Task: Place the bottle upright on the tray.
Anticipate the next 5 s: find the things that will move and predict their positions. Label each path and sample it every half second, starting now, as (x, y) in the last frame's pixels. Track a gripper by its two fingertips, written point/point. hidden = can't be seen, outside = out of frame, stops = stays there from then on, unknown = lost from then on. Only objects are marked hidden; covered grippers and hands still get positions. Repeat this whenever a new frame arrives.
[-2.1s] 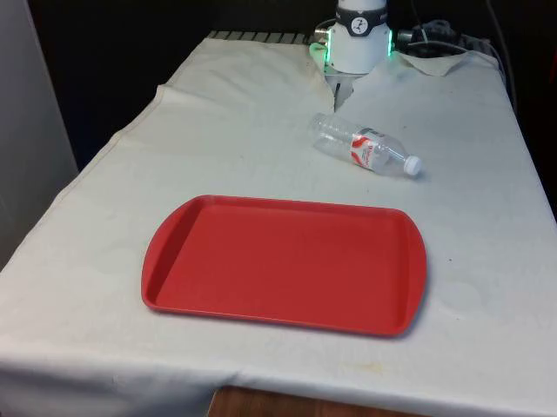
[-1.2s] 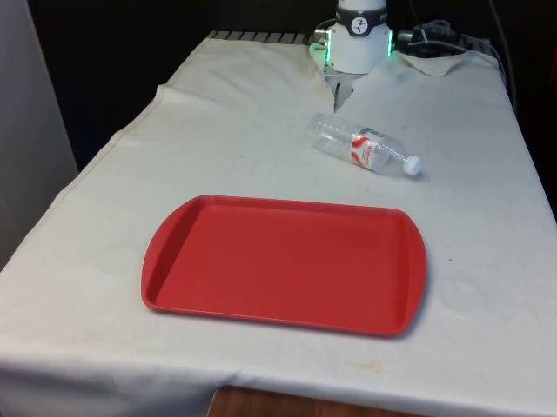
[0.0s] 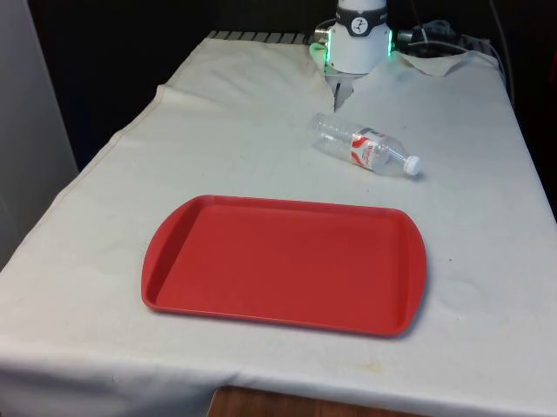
black robot gripper: outside outside outside outside outside outside outside outside (419, 12)/(478, 12) (420, 19)/(477, 19) (421, 31)/(477, 30)

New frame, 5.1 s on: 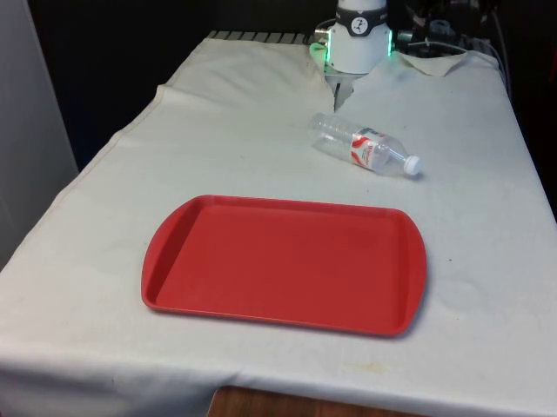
black robot gripper: (421, 33)/(477, 32) (418, 46)/(470, 44) (411, 61)/(459, 57) (404, 76)/(449, 71) (397, 90)/(441, 84) (391, 102)/(433, 95) (385, 114)/(425, 106) (380, 119)/(419, 109) (377, 122)/(415, 110) (375, 130)/(408, 114) (371, 137)/(396, 119)

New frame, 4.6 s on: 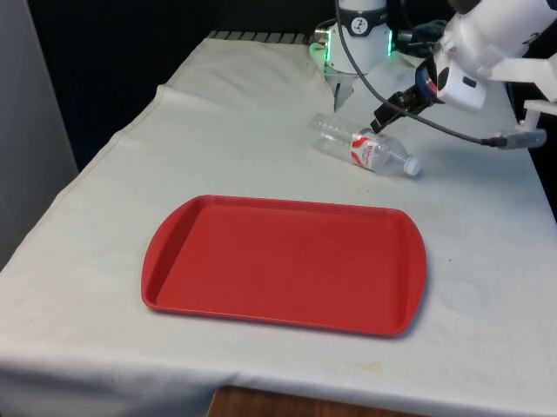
black robot gripper: (374, 131)/(406, 115) (370, 138)/(393, 120) (363, 141)/(384, 122) (360, 143)/(380, 124) (359, 148)/(378, 127) (358, 154)/(377, 132) (357, 153)/(376, 131) (357, 154)/(376, 132) (358, 157)/(377, 134) (359, 159)/(378, 136) (355, 157)/(373, 135)

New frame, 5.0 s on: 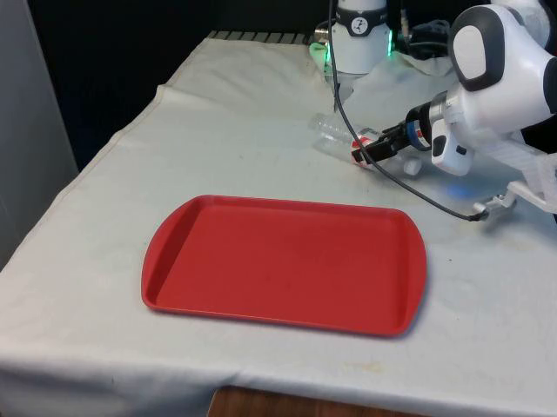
clear plastic water bottle: (361, 145) (363, 142) (364, 138) (366, 123) (368, 106) (374, 105) (379, 104) (383, 107) (388, 110) (392, 109) (395, 104)
black robot gripper: (355, 157)/(373, 135) (358, 155)/(372, 136) (362, 152)/(372, 133) (365, 137)/(375, 119) (368, 120)/(378, 102) (372, 116)/(383, 99) (377, 113)/(388, 97) (381, 114)/(393, 99) (385, 115)/(400, 101) (390, 115)/(406, 100) (394, 111)/(411, 96)

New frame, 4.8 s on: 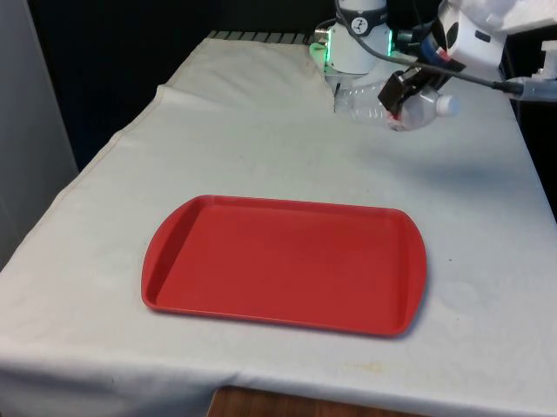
clear plastic water bottle: (393, 106) (397, 101) (400, 95) (403, 90) (406, 81) (410, 73) (413, 62) (415, 54) (413, 49) (408, 48) (400, 51)
black robot gripper: (393, 114)/(409, 98) (396, 108)/(413, 93) (399, 101)/(418, 87) (402, 95)/(422, 81) (406, 86)/(426, 74) (409, 78)/(431, 67) (412, 67)/(434, 57) (413, 59)/(436, 49) (411, 53)/(434, 44) (406, 51)/(430, 43) (398, 52)/(424, 44)

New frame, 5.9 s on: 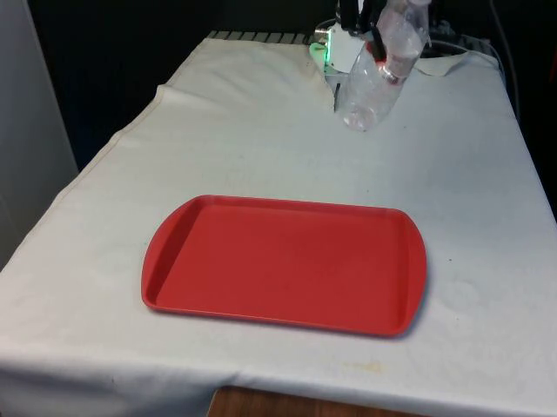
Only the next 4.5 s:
clear plastic water bottle: (385, 59) (388, 61) (390, 61) (389, 61) (388, 64) (387, 69) (391, 76) (395, 83) (399, 91) (397, 103)
black robot gripper: (381, 59)/(411, 50) (382, 61)/(412, 52) (382, 61)/(413, 52) (381, 60)/(412, 52) (380, 63)/(412, 54) (380, 69)/(412, 60) (385, 75)/(416, 66) (389, 83)/(420, 73) (393, 91)/(424, 81) (390, 105)/(421, 94)

